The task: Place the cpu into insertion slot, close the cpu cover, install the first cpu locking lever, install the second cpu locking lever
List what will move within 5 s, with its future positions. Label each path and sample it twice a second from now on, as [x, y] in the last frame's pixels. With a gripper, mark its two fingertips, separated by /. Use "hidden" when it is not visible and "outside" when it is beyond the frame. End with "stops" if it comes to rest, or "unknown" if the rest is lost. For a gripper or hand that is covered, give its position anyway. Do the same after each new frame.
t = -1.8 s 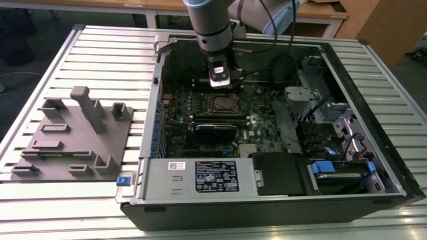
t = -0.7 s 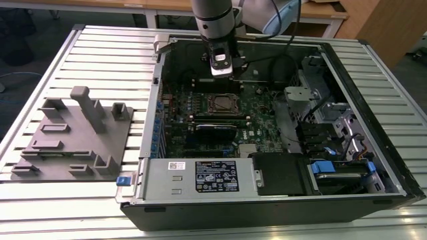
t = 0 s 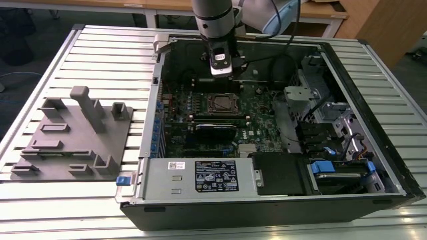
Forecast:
gripper: [229, 85]/[229, 85] [224, 86]/[224, 86] [222, 86]/[222, 86] [222, 86]/[222, 86] [221, 85]/[221, 85] [220, 86]/[220, 86] [220, 88]/[220, 88] [220, 88]/[220, 88] [220, 89]/[220, 89] [221, 90]/[221, 90] [224, 91]/[224, 91]

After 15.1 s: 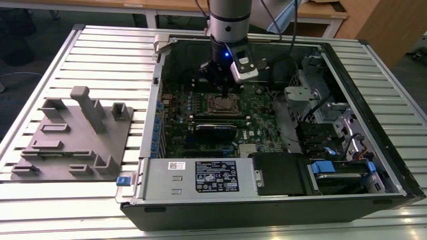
gripper: [225, 97]/[225, 97] [225, 96]/[225, 96] [225, 95]/[225, 95] [225, 97]/[225, 97] [225, 99]/[225, 99] [226, 101]/[226, 101] [226, 103]/[226, 103] [226, 105]/[226, 105] [226, 106]/[226, 106] [224, 106]/[224, 106] [222, 106]/[222, 106]

